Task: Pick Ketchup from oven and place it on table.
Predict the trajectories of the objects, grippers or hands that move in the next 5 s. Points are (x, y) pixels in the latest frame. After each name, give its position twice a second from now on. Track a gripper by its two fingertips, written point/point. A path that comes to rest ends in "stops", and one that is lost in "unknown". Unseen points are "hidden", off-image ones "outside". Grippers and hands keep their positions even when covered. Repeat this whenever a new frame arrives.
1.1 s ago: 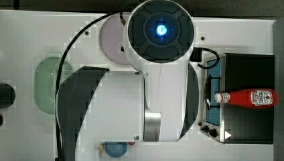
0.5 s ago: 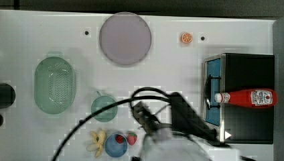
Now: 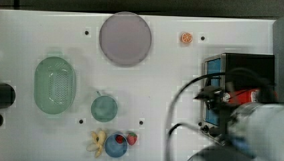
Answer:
red ketchup bottle: (248, 98) (248, 98) (248, 98) (248, 98) (249, 98) (253, 98) (250, 90) (222, 69) hidden hidden hidden
gripper: (216, 130)/(203, 99) (243, 120)/(240, 92) (262, 110)/(261, 85) (251, 109)/(253, 87) (252, 112)/(253, 90) (256, 107)/(257, 91) (260, 105)/(258, 87) (238, 81)/(230, 58) (163, 66)/(147, 49) (135, 93)/(124, 80) (148, 100)/(139, 88)

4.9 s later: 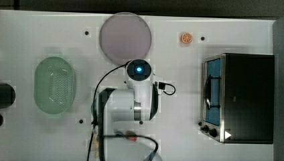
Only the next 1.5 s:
gripper: (144, 100)/(135, 89) (152, 100)/(142, 86) (152, 94)/(141, 78) (152, 83)/(134, 58)

